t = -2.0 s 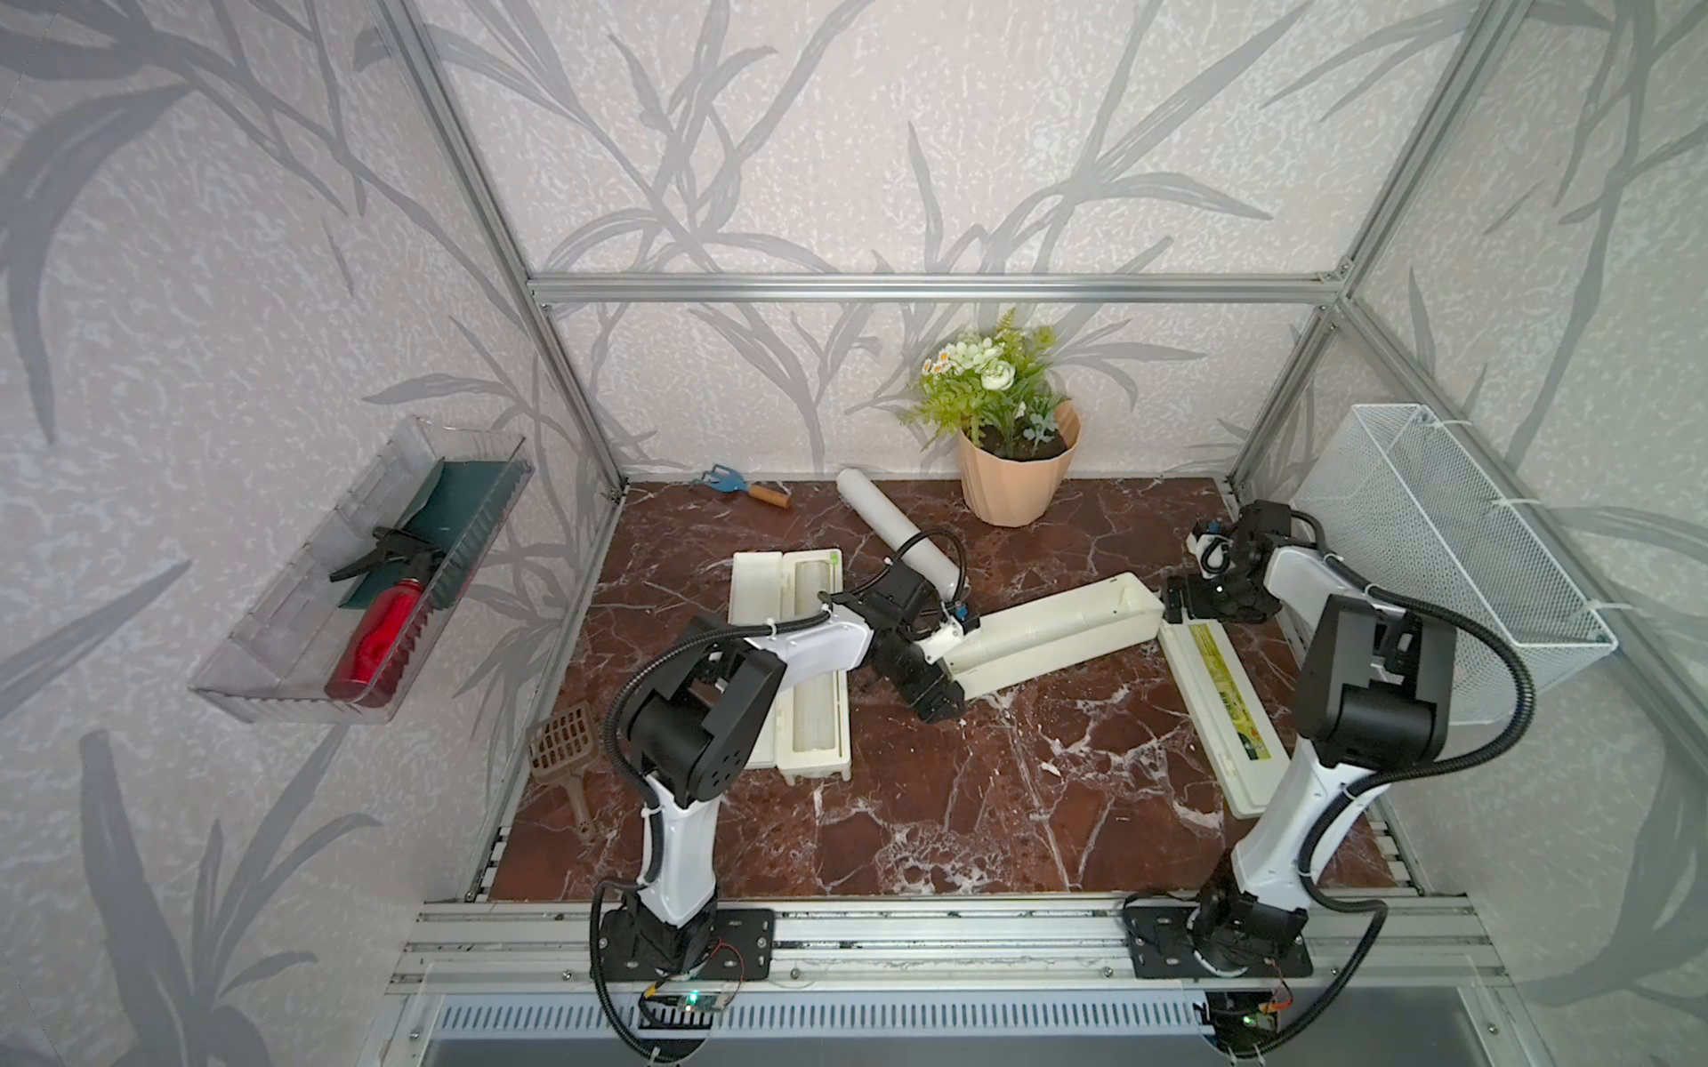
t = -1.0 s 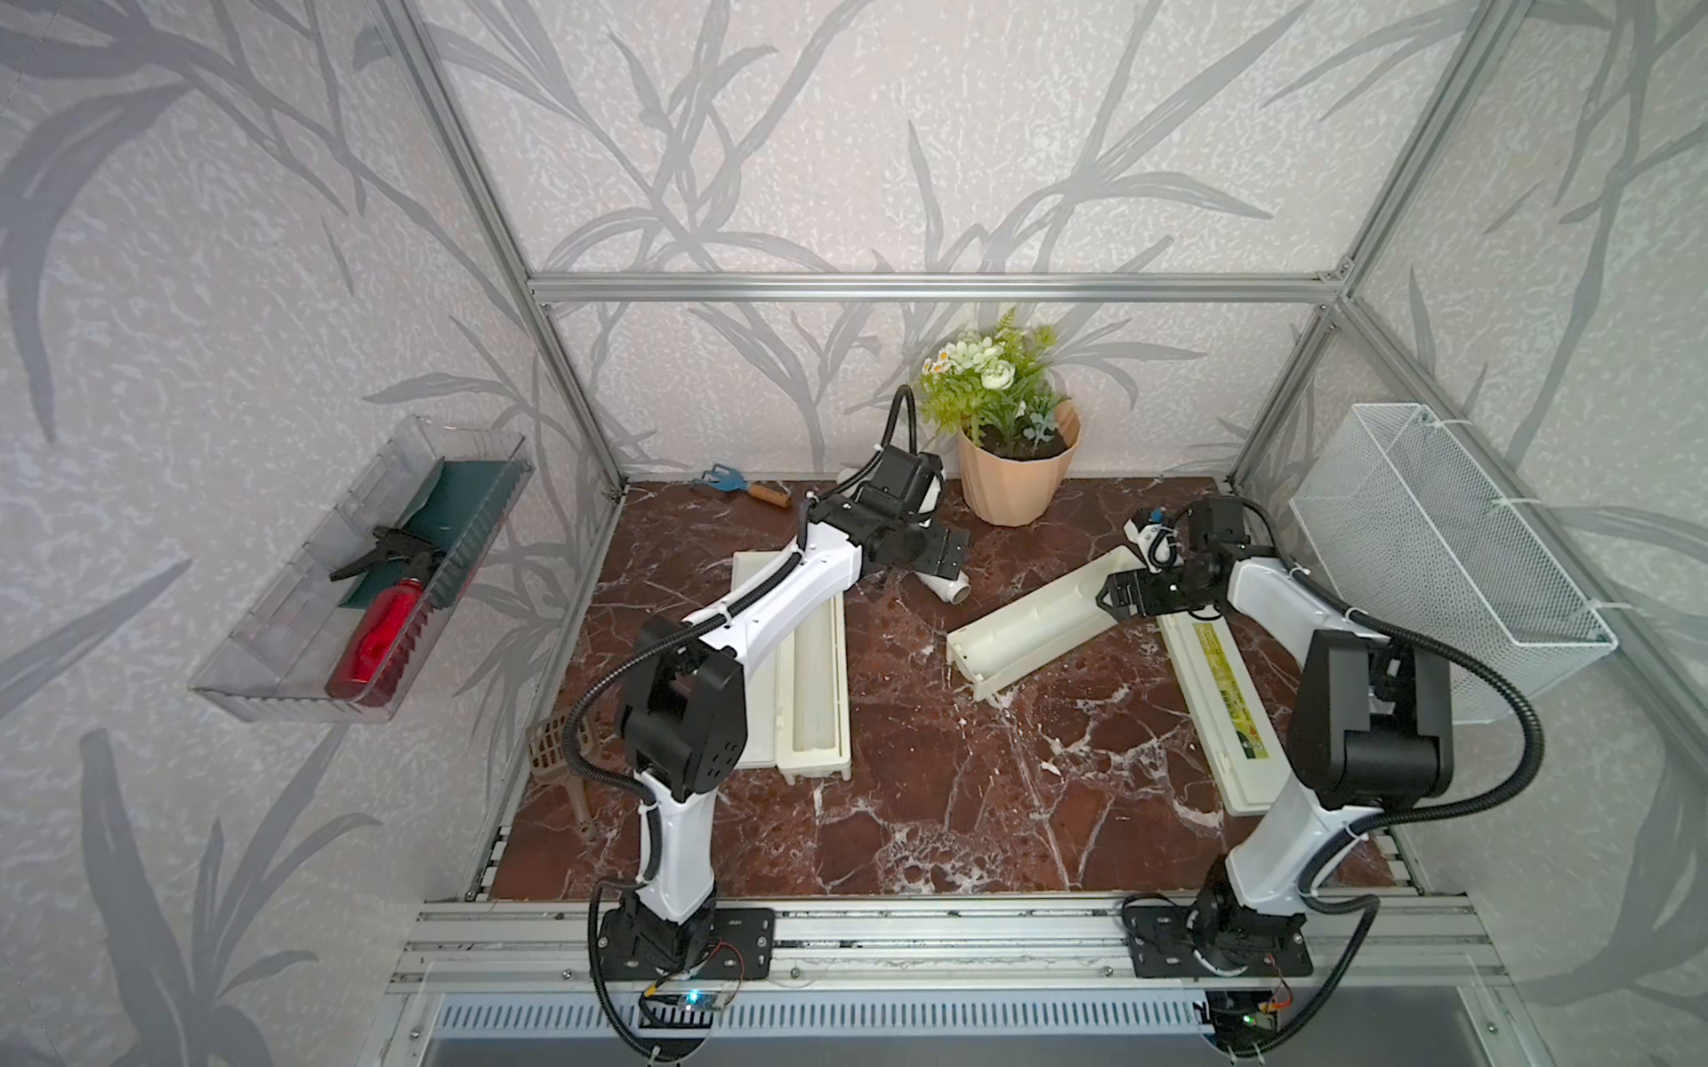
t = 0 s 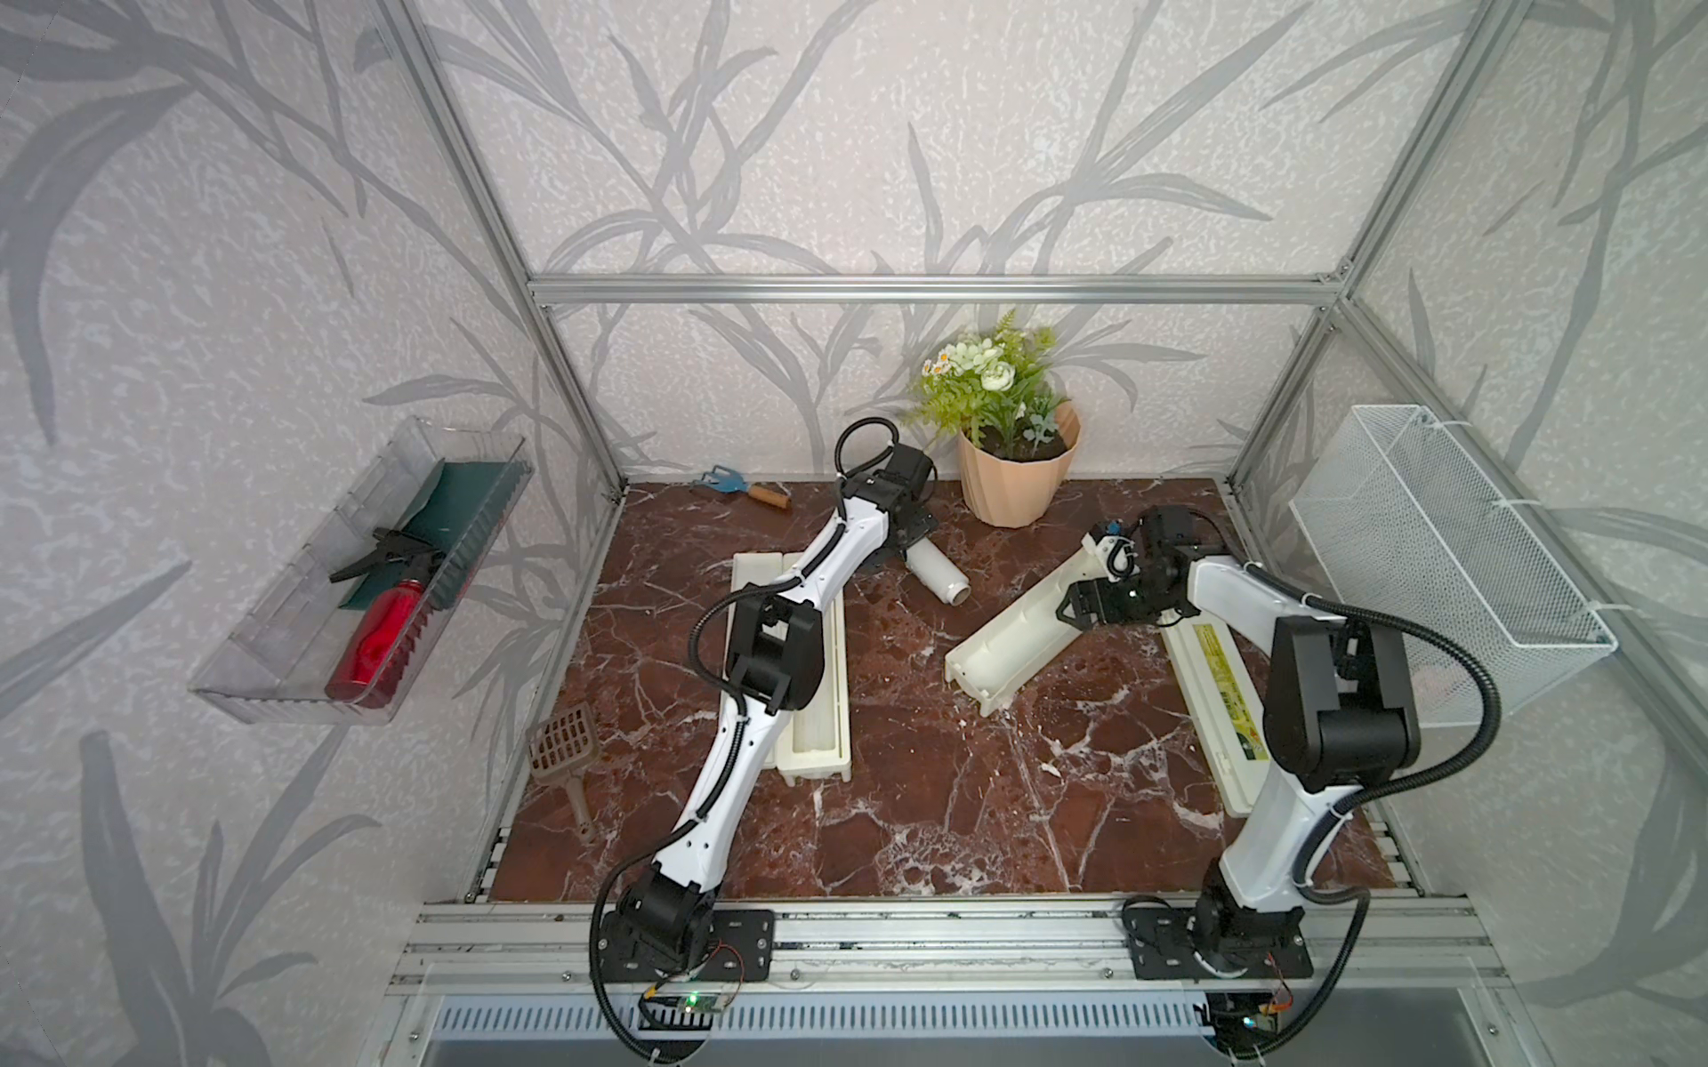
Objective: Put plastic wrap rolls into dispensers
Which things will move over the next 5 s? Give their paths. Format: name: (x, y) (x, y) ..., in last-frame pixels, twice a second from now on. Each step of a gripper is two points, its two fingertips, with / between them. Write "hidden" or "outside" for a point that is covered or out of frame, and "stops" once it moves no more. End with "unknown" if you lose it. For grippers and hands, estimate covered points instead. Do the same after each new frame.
white plastic wrap roll: (902, 533) (893, 541) (891, 558) (890, 576) (900, 593) (959, 602) (1022, 589) (1041, 591) (1042, 608) (1038, 619) (1038, 622)
robot's left gripper: (872, 559)/(917, 526) (886, 564)/(915, 545) (884, 576)/(911, 561) (875, 593)/(907, 585) (869, 602)/(905, 601) (939, 619)/(971, 636) (999, 601)/(1027, 620) (1026, 590)/(1053, 610) (1021, 617)/(1047, 638) (1012, 625)/(1038, 646) (1024, 595)/(1062, 625)
robot's right gripper: (1058, 614)/(1102, 609) (1059, 596)/(1105, 591) (1065, 595)/(1112, 590) (1073, 605)/(1121, 602) (1101, 597)/(1149, 604) (1120, 587)/(1168, 599) (1130, 591)/(1178, 605) (1132, 595)/(1180, 609) (1132, 595)/(1180, 610) (1160, 607)/(1221, 620) (1174, 646)/(1238, 656)

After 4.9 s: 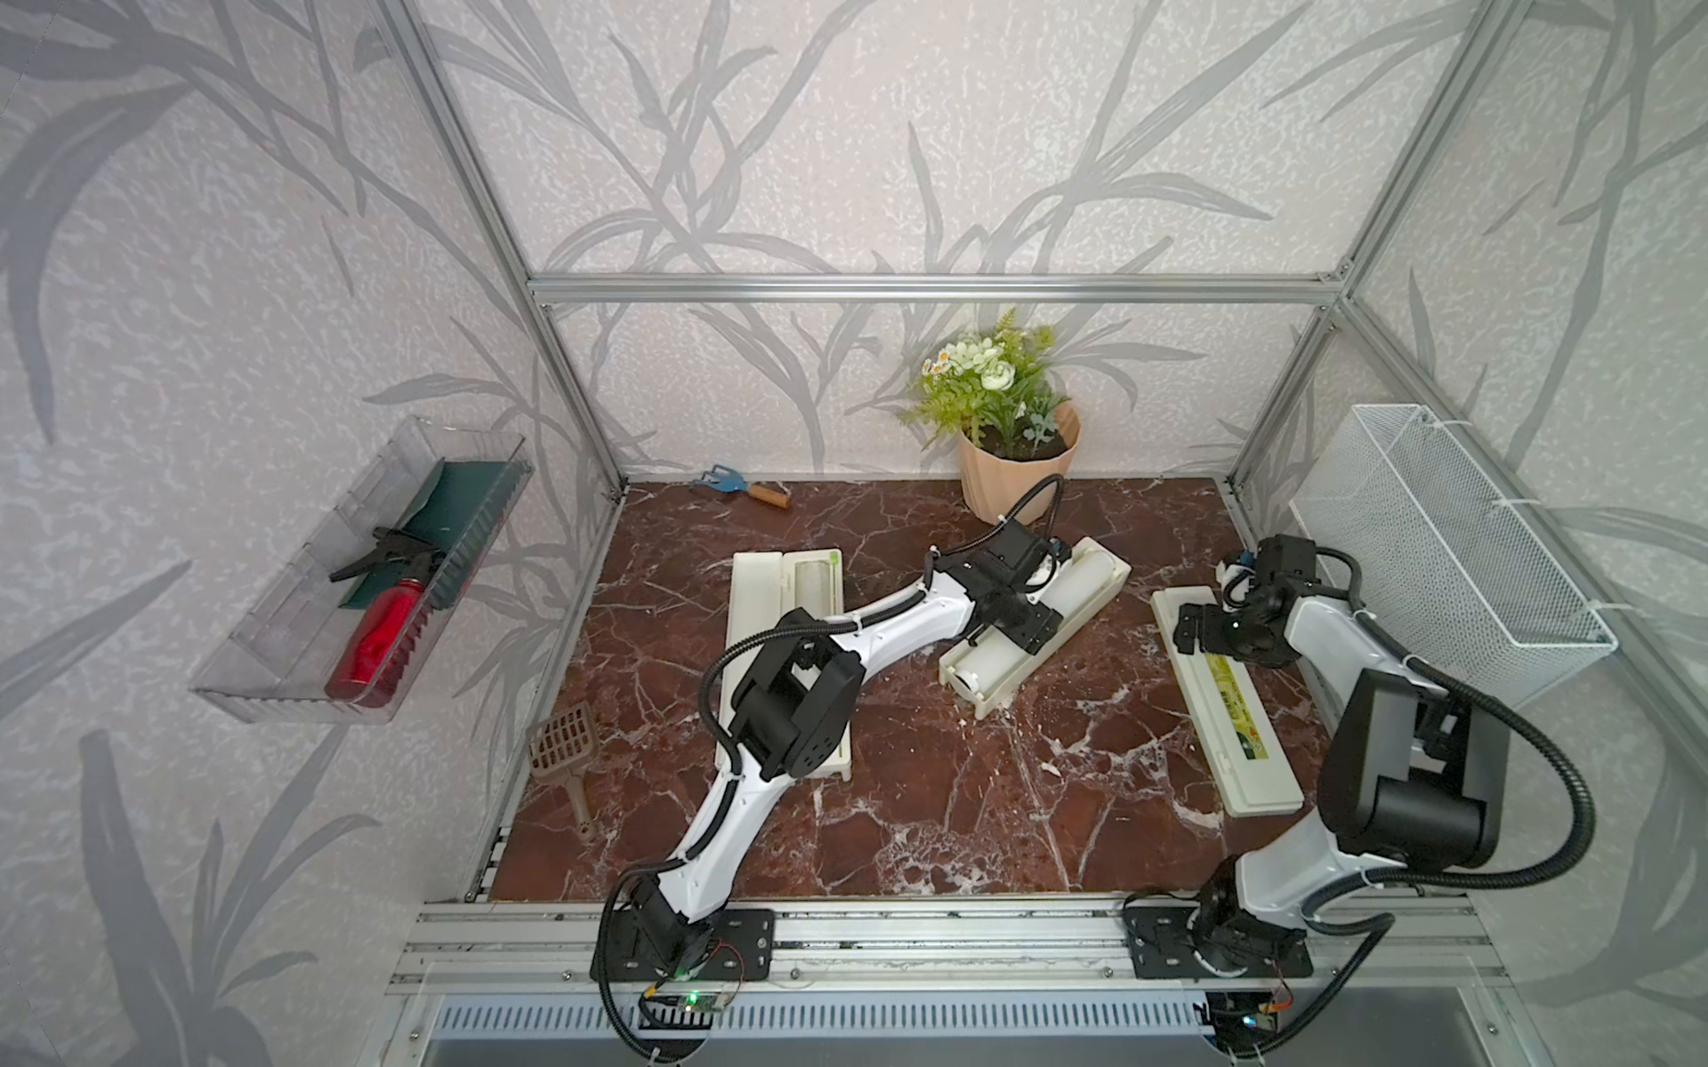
white plastic wrap roll: (1038, 622) (1036, 623) (1035, 624) (1035, 624) (1027, 624) (1037, 631) (1056, 654) (1062, 667) hidden hidden hidden
cream dispenser base: (1035, 627) (1035, 627) (1035, 627) (1035, 627) (1026, 627) (1034, 633) (1055, 657) (1062, 670) stops
cream dispenser lid with yellow label: (1222, 694) (1221, 694) (1220, 692) (1220, 688) (1194, 682) (1153, 656) (1132, 631) (1116, 640) (1090, 653) (1076, 656) (1073, 656)
robot's left gripper: (1019, 606)/(1054, 634) (1022, 568)/(1054, 593) (992, 578)/(1017, 594) (994, 594)/(1018, 607) (1007, 599)/(1009, 600) (1000, 621)/(1002, 620) (1026, 653)/(1030, 653) (1021, 650)/(1048, 648) (976, 579)/(1009, 583) (955, 616)/(993, 624) (989, 664)/(1030, 679)
robot's right gripper: (1175, 638)/(1240, 649) (1176, 655)/(1241, 662) (1174, 661)/(1237, 668) (1175, 659)/(1234, 667) (1166, 650)/(1220, 663) (1114, 614)/(1160, 632) (1100, 592)/(1146, 610) (1089, 602)/(1136, 622) (1061, 612)/(1114, 630) (1049, 618)/(1102, 634) (1045, 618)/(1100, 633)

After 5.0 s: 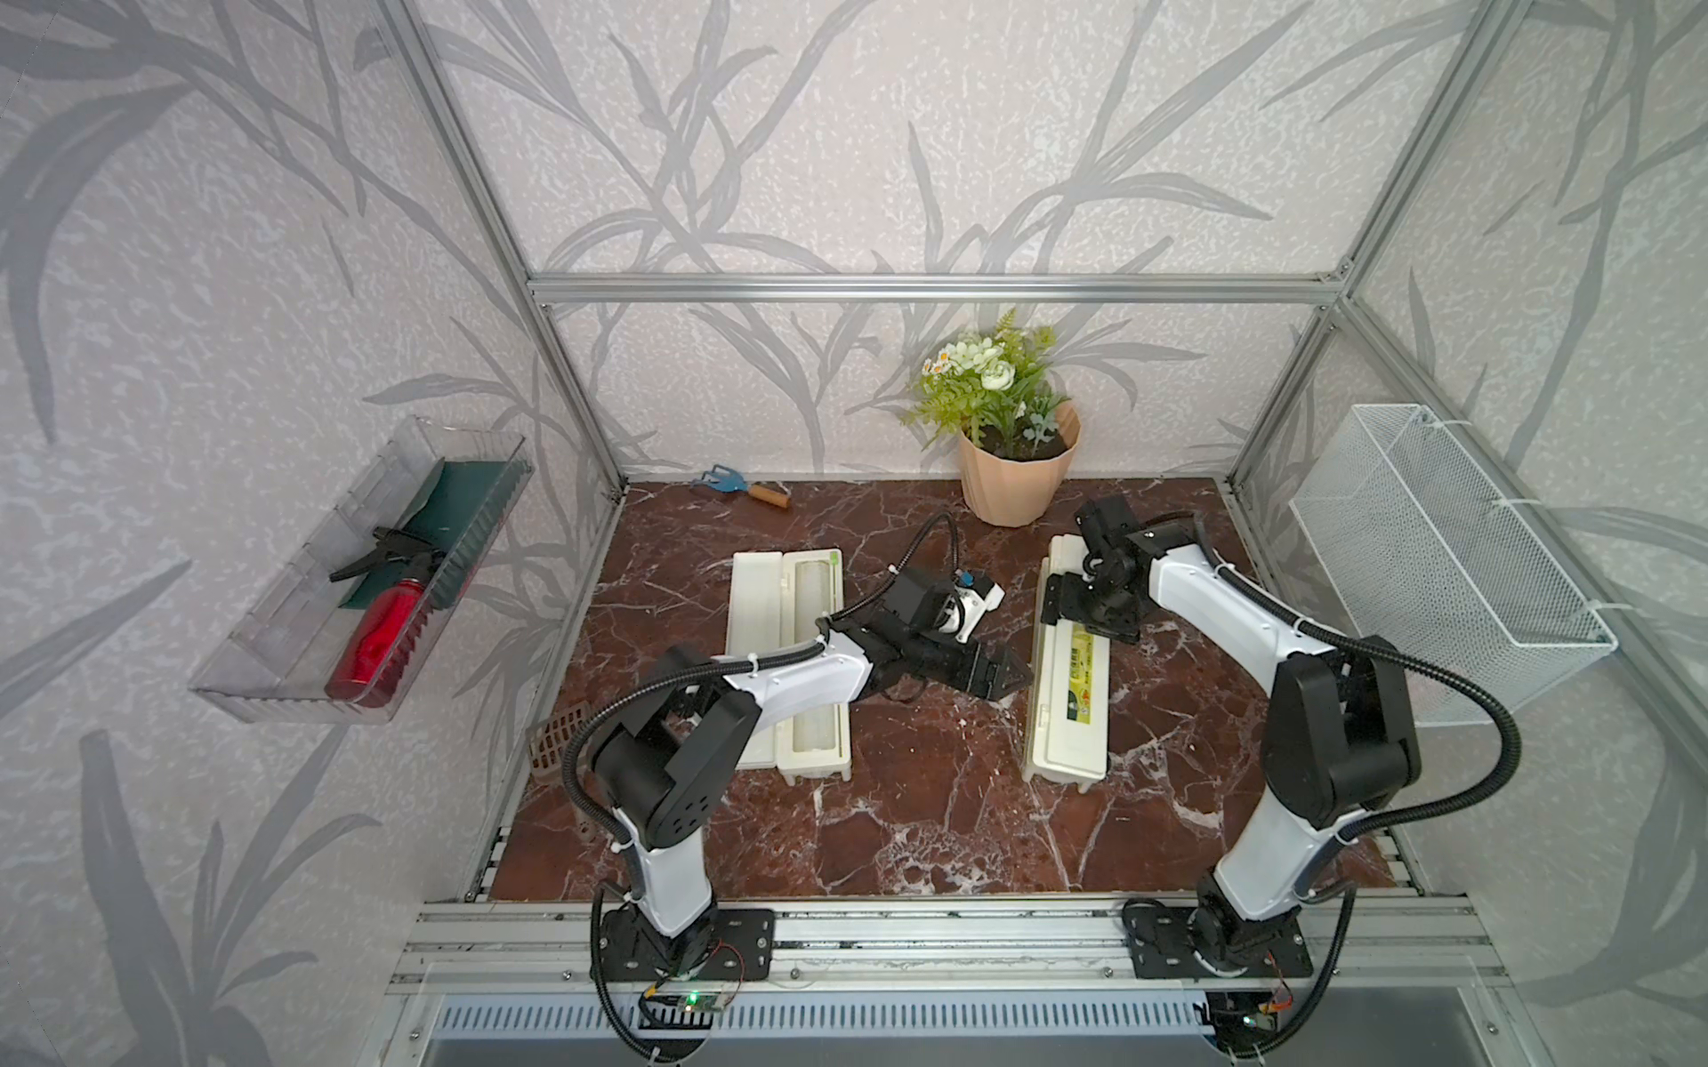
robot's left gripper: (989, 664)/(1030, 679) (1010, 700)/(1047, 723) (1009, 700)/(1046, 724) (1013, 700)/(1050, 722) (1016, 700)/(1051, 721) (1012, 693)/(1048, 714) (1010, 687)/(1047, 708) (1012, 689)/(1049, 708) stops
robot's right gripper: (1045, 618)/(1100, 633) (1039, 619)/(1094, 633) (1038, 612)/(1095, 629) (1036, 624)/(1098, 642) (1046, 607)/(1111, 622) (1090, 554)/(1132, 560) (1079, 526)/(1108, 528) (1079, 523)/(1107, 523) (1076, 541)/(1103, 540) (1070, 525)/(1124, 522) (1083, 661)/(1131, 681)

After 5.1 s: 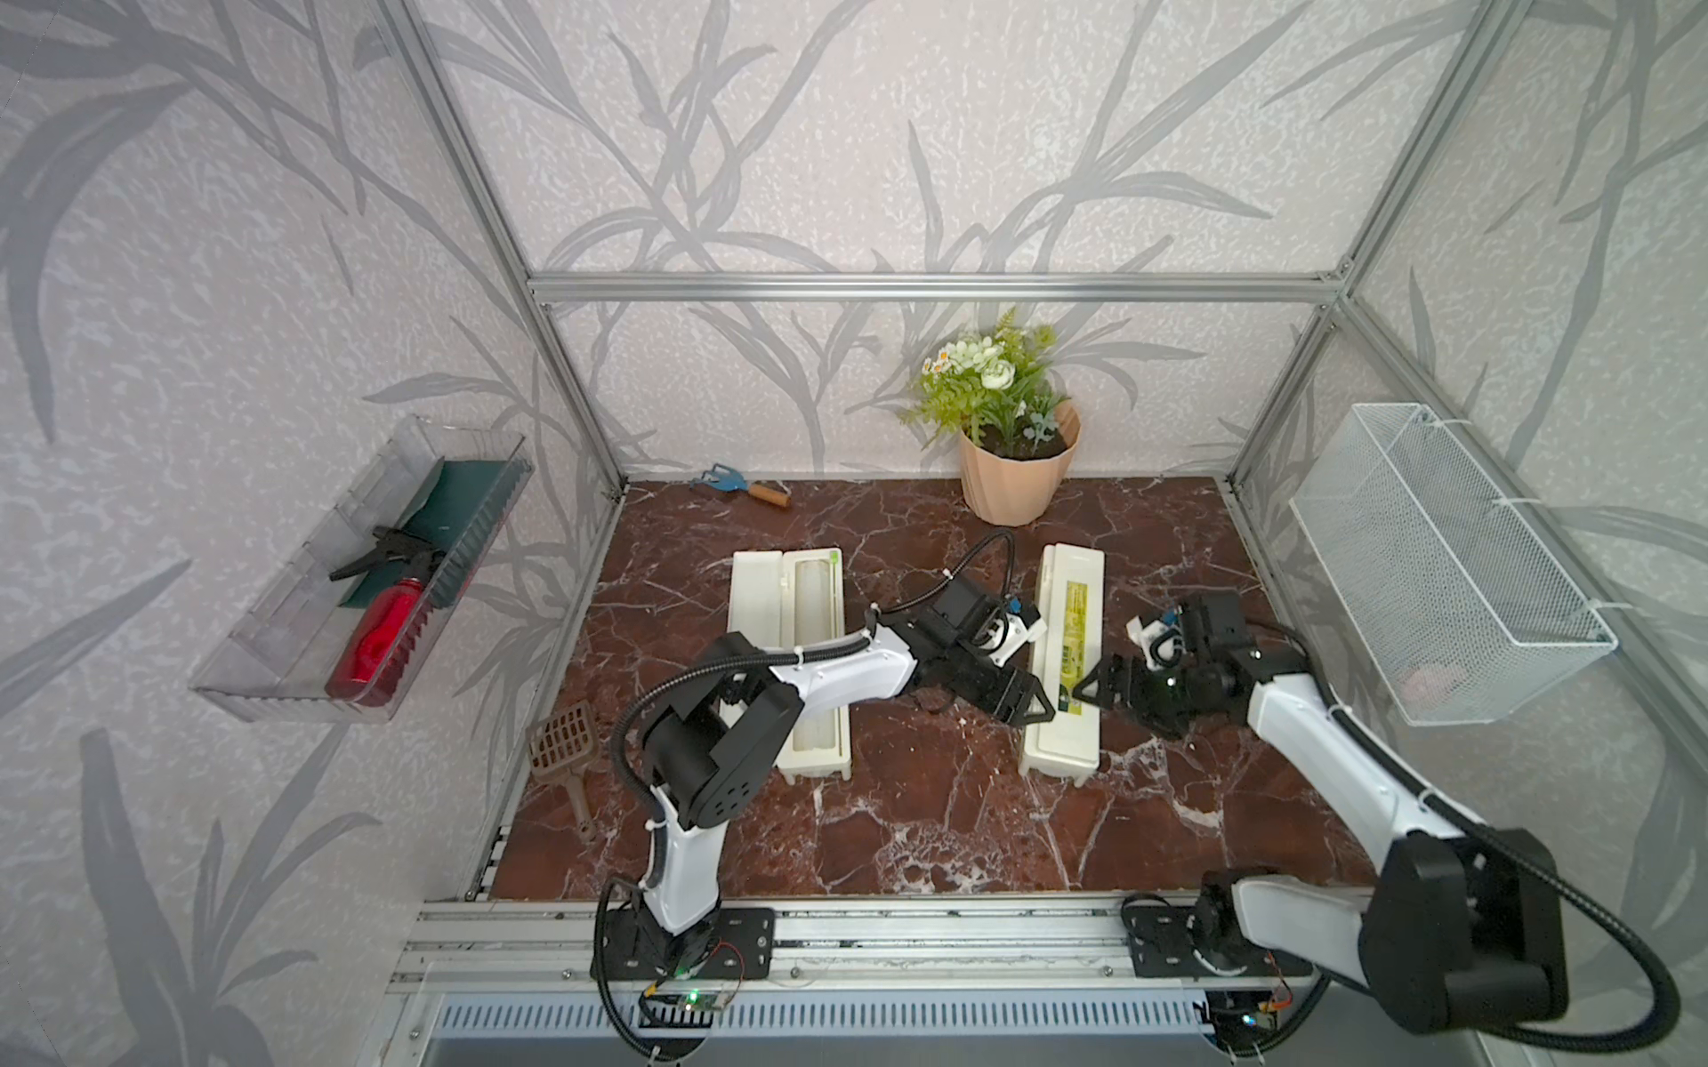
cream dispenser lid with yellow label: (1067, 656) (1059, 656) (1054, 656) (1054, 656) (1053, 656) (1042, 652) stops
robot's left gripper: (1018, 701)/(1050, 718) (1017, 711)/(1044, 721) (1007, 691)/(1043, 704) (1005, 605)/(1046, 615) (1034, 573)/(1068, 575) (1009, 578)/(1033, 573) (988, 577)/(1026, 575) (1000, 591)/(1052, 605) (995, 619)/(1050, 631) (1009, 634)/(1065, 645) (1012, 634)/(1062, 641)
robot's right gripper: (1075, 693)/(1119, 716) (1054, 720)/(1077, 740) (1056, 702)/(1088, 729) (1087, 611)/(1118, 640) (1070, 569)/(1089, 595) (1046, 563)/(1059, 575) (1049, 567)/(1077, 587) (1087, 595)/(1123, 616) (1097, 608)/(1134, 631) stops

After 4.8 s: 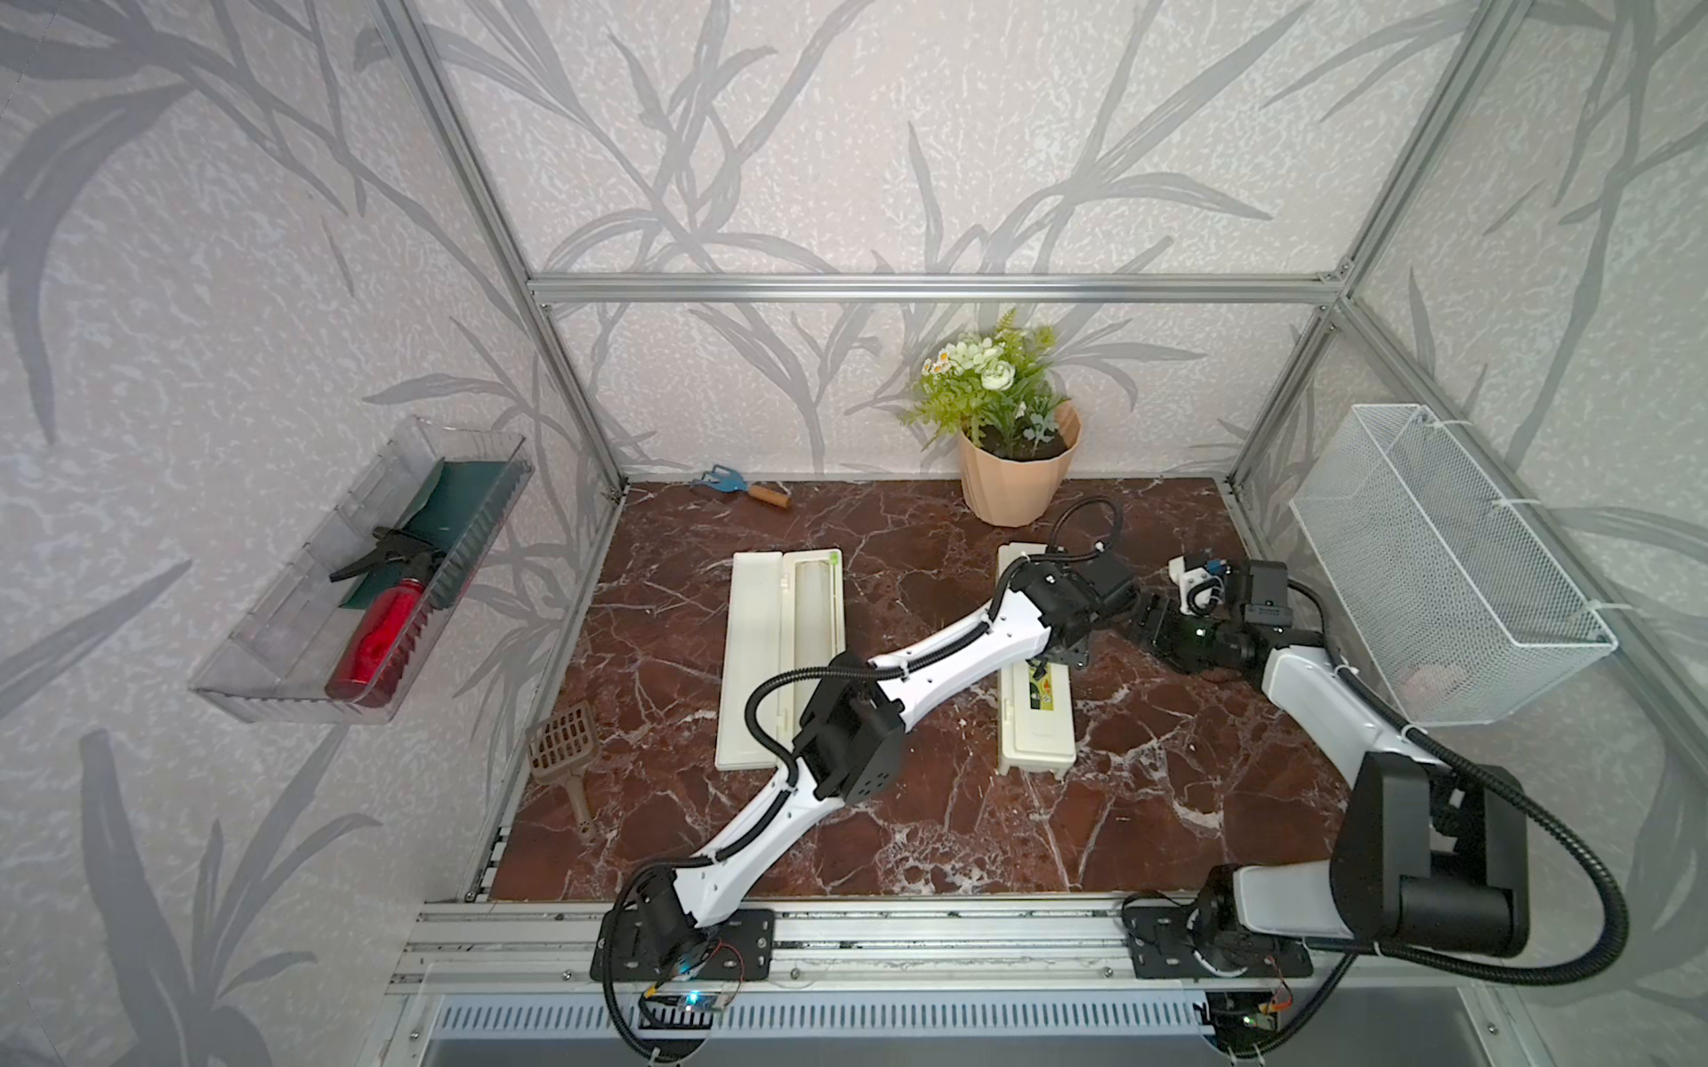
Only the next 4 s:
cream dispenser lid with yellow label: (1035, 654) (1028, 652) (1021, 650) (1017, 643) (989, 630) (969, 634) (955, 638) stops
robot's left gripper: (1012, 634)/(1062, 643) (1008, 633)/(1058, 639) (1005, 633)/(1053, 632) (1003, 631)/(1051, 627) (891, 566)/(946, 562) (759, 572)/(829, 566) (642, 669)/(710, 647) (658, 632)/(724, 617) (652, 627)/(718, 609)
robot's right gripper: (1106, 617)/(1136, 638) (1098, 631)/(1107, 638) (1070, 611)/(1072, 612) (1042, 599)/(1043, 599) (999, 578)/(1000, 578) (998, 587)/(1004, 588) (1102, 615)/(1165, 610) (1102, 623)/(1162, 619) (1087, 628)/(1146, 617)

